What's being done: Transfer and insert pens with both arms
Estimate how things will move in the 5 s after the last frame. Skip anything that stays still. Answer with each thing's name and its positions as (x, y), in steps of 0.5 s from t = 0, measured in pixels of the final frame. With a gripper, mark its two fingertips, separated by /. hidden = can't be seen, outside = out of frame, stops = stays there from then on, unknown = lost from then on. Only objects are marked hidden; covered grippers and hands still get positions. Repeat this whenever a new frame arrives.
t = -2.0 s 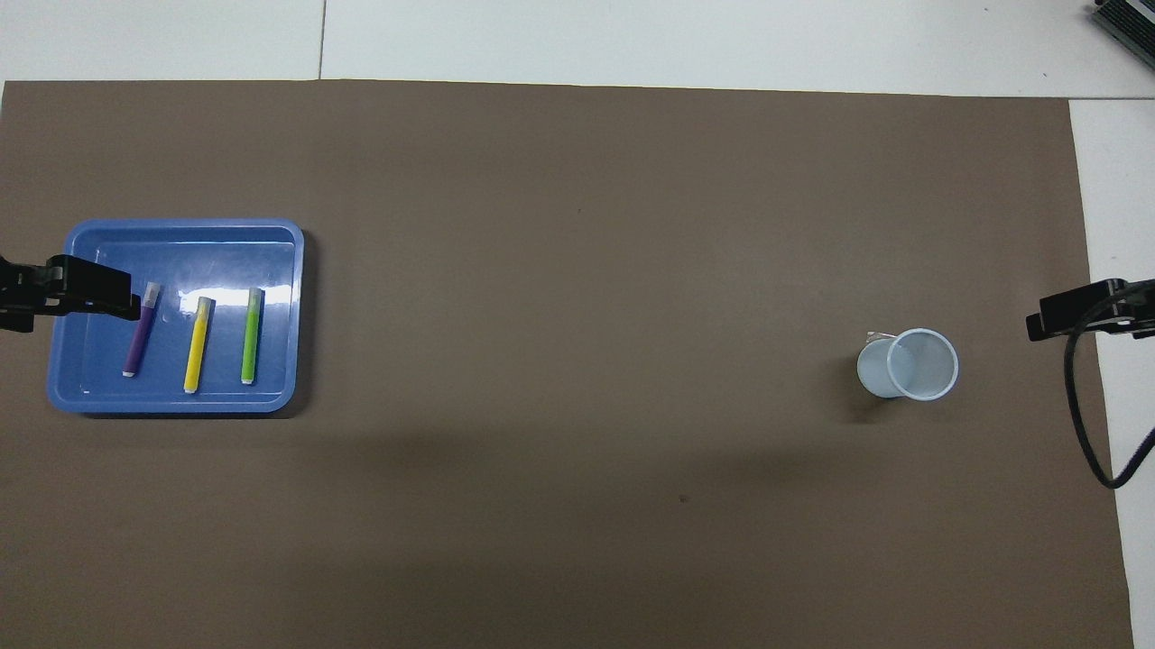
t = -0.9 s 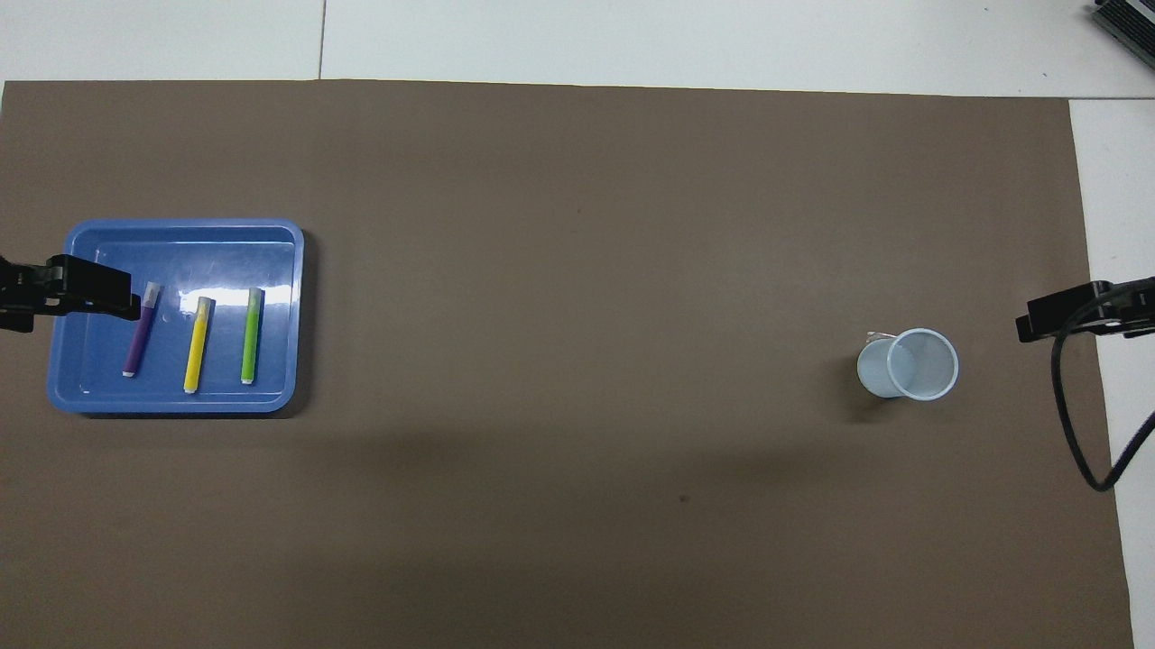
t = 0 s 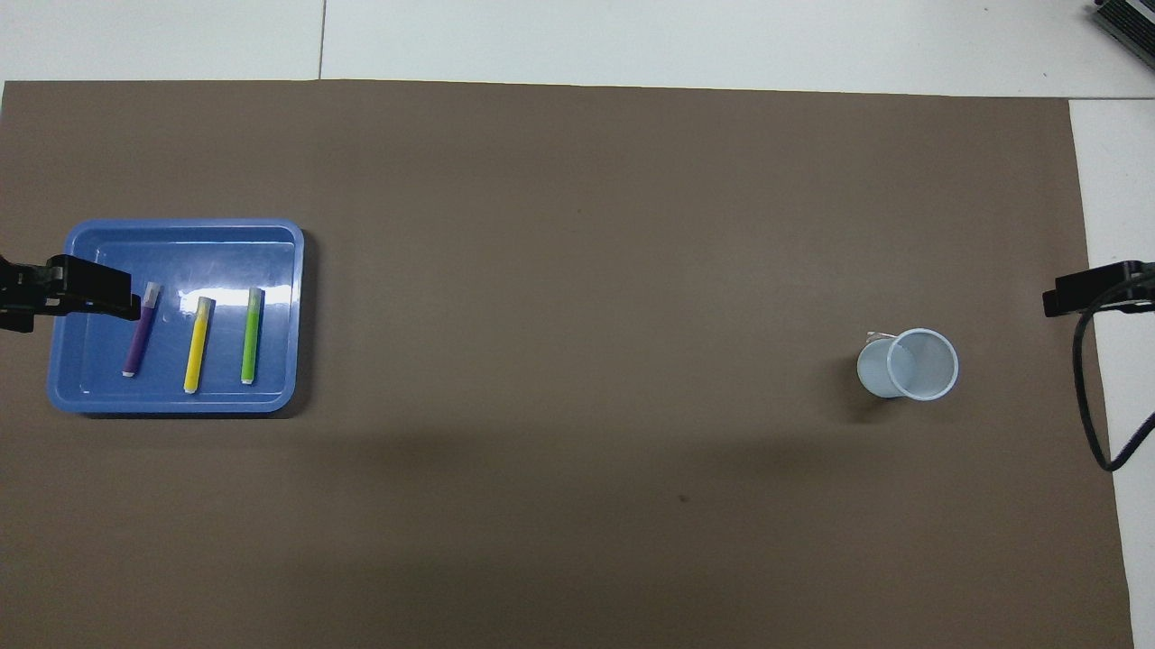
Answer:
robot's left gripper: (128, 307)/(26, 319) (129, 308)/(27, 319) (143, 307)/(44, 320) (161, 318)/(68, 332) (176, 322)/(88, 335) (199, 320)/(117, 333) (211, 304)/(134, 316) (227, 311)/(154, 321) (232, 317)/(159, 322) (242, 319)/(174, 323) (244, 317)/(180, 324)
robot's right gripper: outside/(1056, 304) (1134, 298)/(1034, 313) (1092, 305)/(998, 324) (952, 306)/(868, 301) (838, 317)/(767, 290) (761, 317)/(694, 284) (709, 312)/(651, 270) stops

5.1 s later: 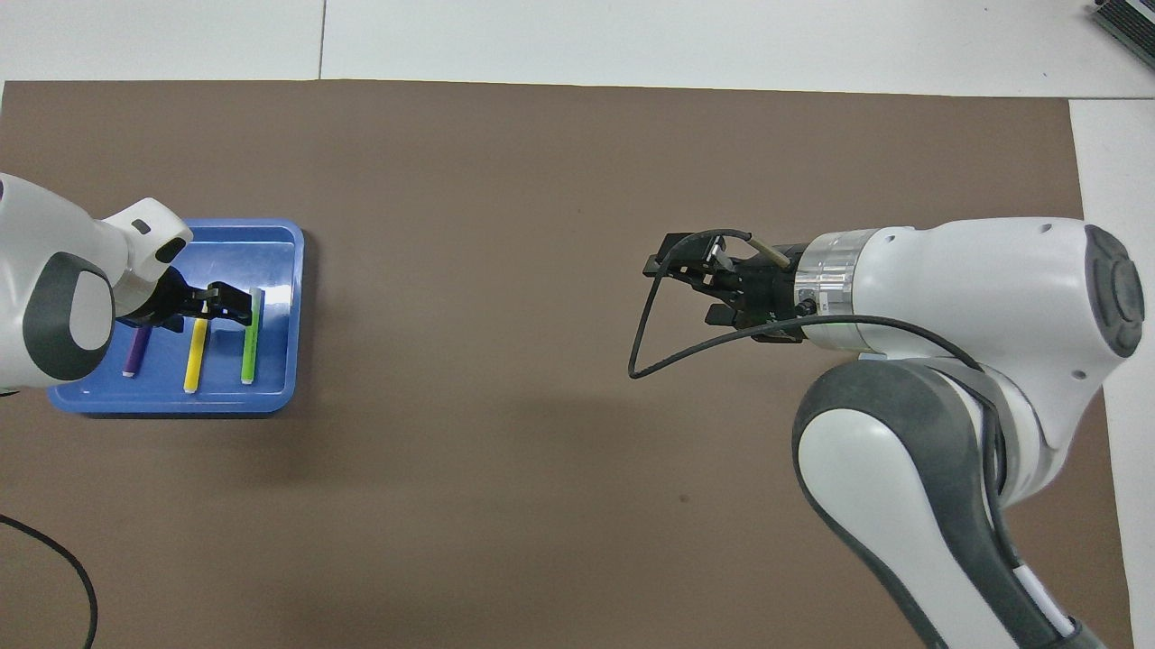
green pen: (253, 335) (253, 335) (253, 335) (258, 335) (258, 335) (239, 323) (237, 303) (271, 286) (302, 294) (311, 309) (314, 321)
robot's left gripper: (244, 316)/(181, 323) (275, 313)/(214, 318) (281, 321)/(229, 325) (268, 321)/(249, 323) (263, 321)/(252, 322) (238, 306)/(227, 307) (234, 278)/(222, 286) (266, 266)/(259, 280) (298, 283)/(293, 298) (312, 303)/(307, 318) (319, 316)/(315, 332)
robot's right gripper: (707, 312)/(650, 267) (707, 312)/(650, 267) (707, 312)/(650, 267) (707, 311)/(650, 267) (706, 312)/(651, 266) (706, 309)/(651, 261) (685, 310)/(637, 254) (566, 320)/(518, 258) (485, 352)/(428, 298) (420, 341)/(357, 291) (382, 333)/(321, 289)

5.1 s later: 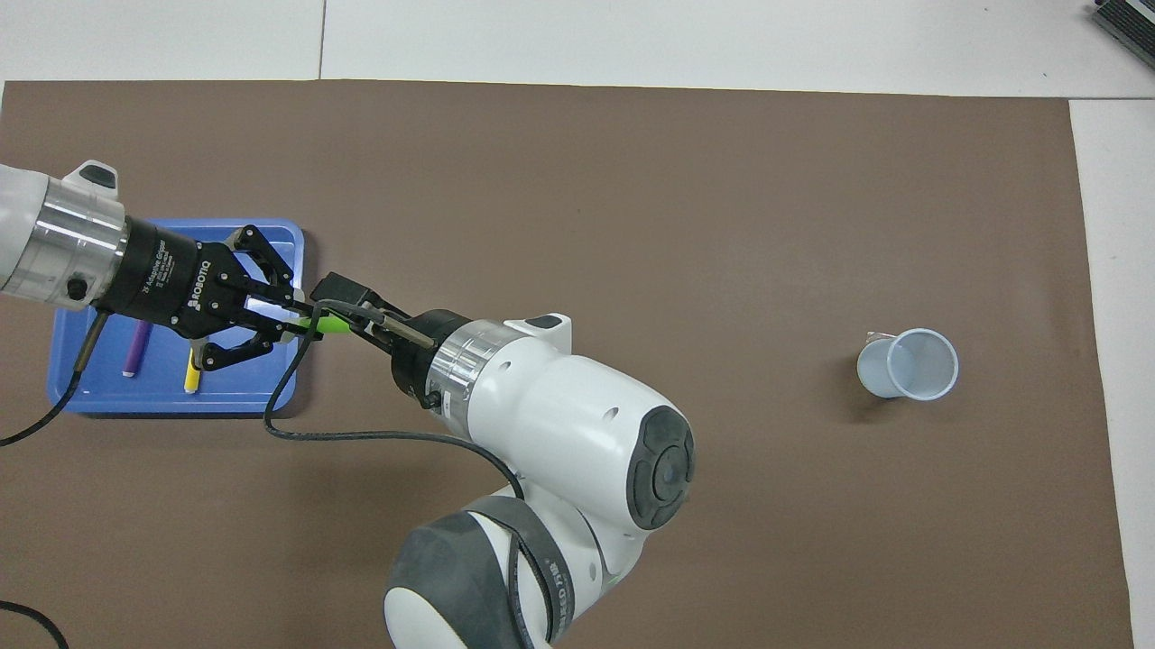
green pen: (314, 323) (319, 324) (319, 324) (322, 324) (356, 319) (417, 308) (525, 308) (761, 305) (925, 343) (933, 362) (913, 362)
robot's left gripper: (320, 316)/(316, 332) (325, 318)/(321, 334) (322, 317)/(318, 333) (321, 317)/(317, 332) (331, 295)/(313, 358) (310, 322)/(278, 370) (240, 342)/(194, 363) (190, 324)/(142, 329) (164, 318)/(116, 316) (186, 305)/(141, 302) (188, 299)/(147, 296)
robot's right gripper: (381, 333)/(320, 290) (366, 323)/(323, 292) (353, 314)/(337, 303) (351, 312)/(339, 304) (355, 309)/(343, 300) (421, 291)/(407, 285) (524, 292)/(510, 290) (754, 284)/(741, 288) (950, 312)/(938, 318) (941, 338)/(929, 343) (948, 337)/(915, 351)

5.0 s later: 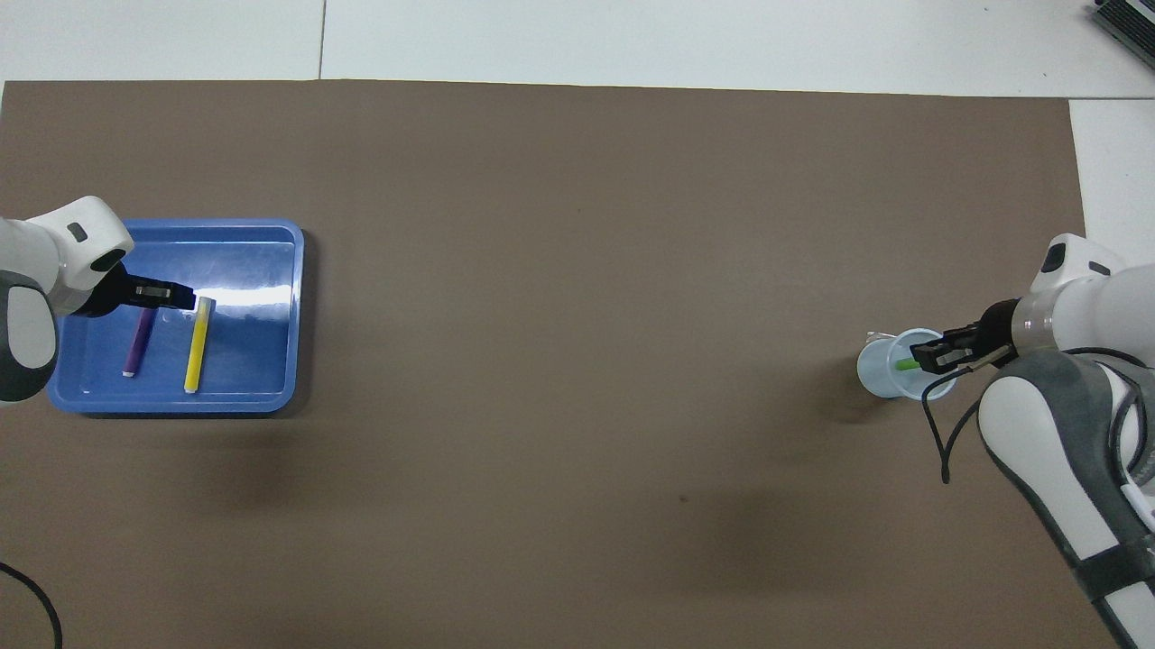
yellow pen: (199, 344) (199, 344) (199, 344) (198, 344) (191, 347) (195, 336) (227, 308) (264, 296) (311, 302) (333, 324) (347, 346)
robot's left gripper: (188, 299)/(147, 296) (205, 301)/(166, 297) (215, 318)/(178, 315) (205, 321)/(181, 319) (197, 324)/(186, 323) (190, 311)/(178, 313) (223, 283)/(213, 292) (260, 286)/(255, 299) (310, 295)/(307, 310) (321, 320)/(319, 335) (332, 347)/(330, 363)
robot's right gripper: (948, 337)/(915, 351) (954, 287)/(898, 317) (841, 291)/(772, 304) (717, 306)/(648, 287) (644, 323)/(583, 288) (594, 331)/(539, 288) (584, 332)/(532, 285) (580, 325)/(530, 275) (498, 350)/(439, 307) (437, 343)/(368, 302) (417, 319)/(343, 282)

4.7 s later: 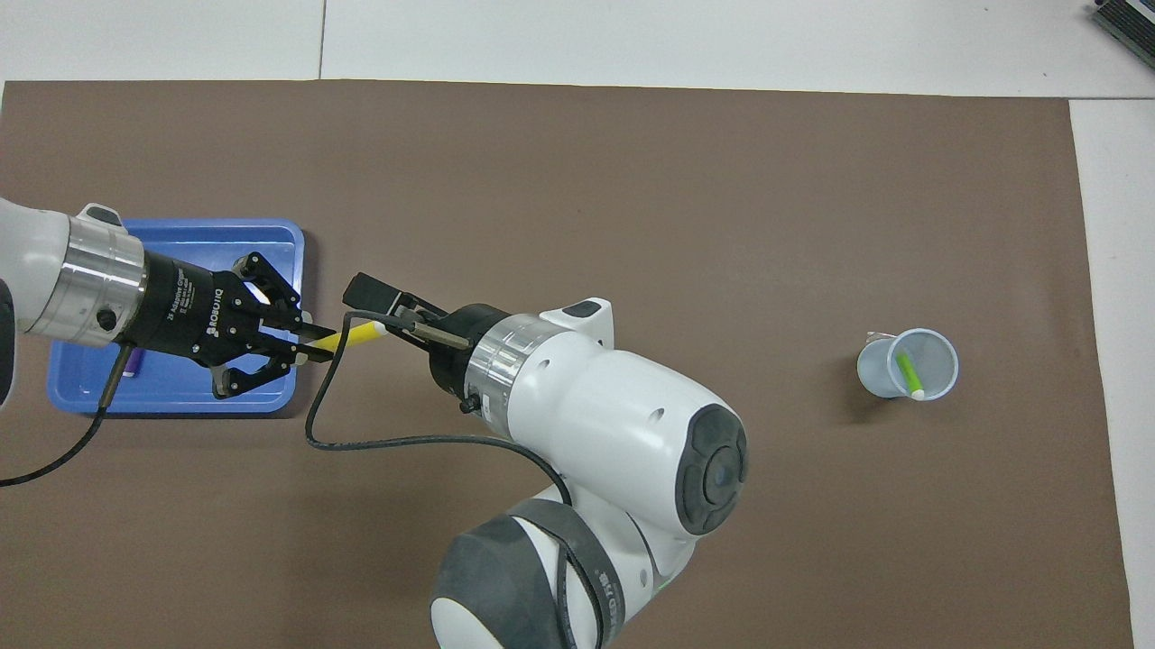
yellow pen: (345, 339) (348, 352) (348, 353) (349, 353) (350, 353) (354, 355) (358, 354) (382, 357) (510, 356) (723, 347) (917, 340)
robot's left gripper: (327, 336)/(325, 352) (333, 351)/(332, 366) (333, 351)/(331, 367) (332, 351)/(331, 367) (333, 352)/(332, 368) (338, 355)/(336, 371) (339, 355)/(337, 370) (345, 340)/(341, 386) (344, 373)/(325, 416) (279, 396)/(242, 416) (199, 386)/(145, 395)
robot's right gripper: (426, 327)/(353, 288) (407, 328)/(332, 294) (389, 344)/(332, 320) (383, 344)/(335, 322) (388, 347)/(354, 333) (377, 341)/(361, 334) (378, 339)/(363, 333) (398, 334)/(384, 328) (510, 328)/(495, 325) (749, 331)/(736, 335) (929, 308)/(918, 315)

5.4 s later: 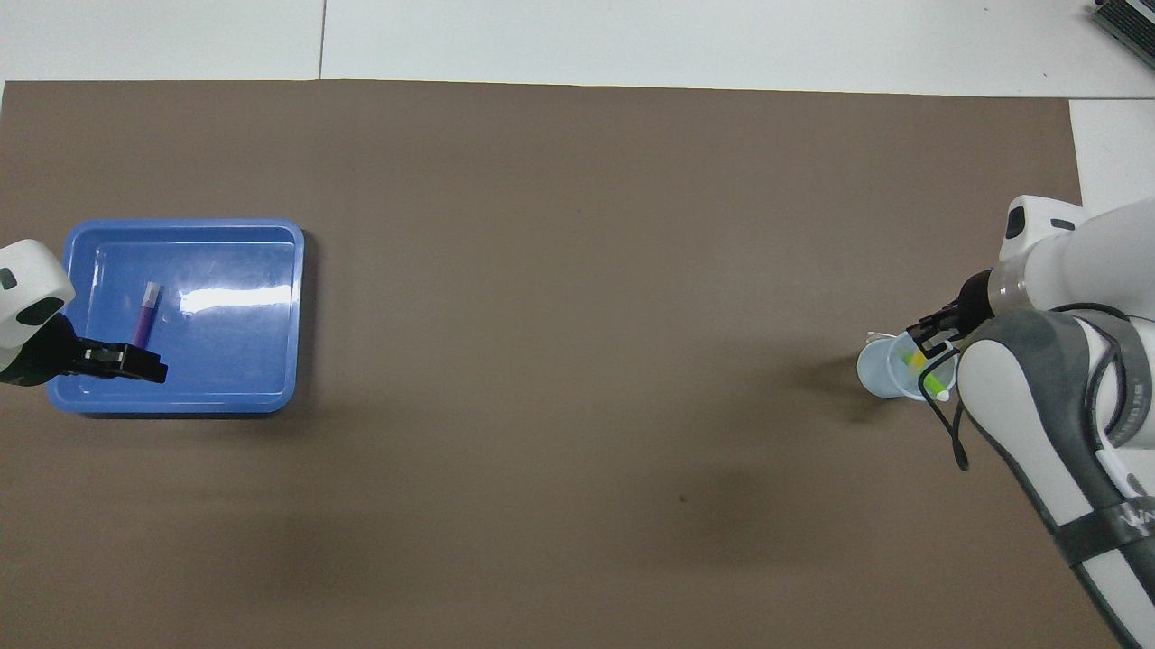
purple pen: (141, 330) (141, 330) (141, 330) (141, 330) (141, 330) (141, 328) (137, 326) (180, 318) (223, 315) (271, 328) (323, 339)
robot's left gripper: (157, 372)/(106, 370) (148, 349)/(97, 343) (154, 338)/(108, 329) (150, 330)/(110, 320) (153, 327)/(121, 319) (145, 322)/(134, 320) (141, 321)/(129, 320) (190, 299)/(180, 307) (225, 301)/(219, 315) (278, 324)/(276, 340) (329, 331)/(330, 347)
robot's right gripper: (925, 325)/(915, 332) (925, 322)/(900, 340) (895, 299)/(852, 314) (772, 313)/(725, 308) (715, 278)/(657, 272) (659, 245)/(592, 249) (678, 245)/(618, 227) (618, 228)/(564, 185) (553, 212)/(497, 161) (498, 229)/(443, 187) (415, 269)/(349, 231)

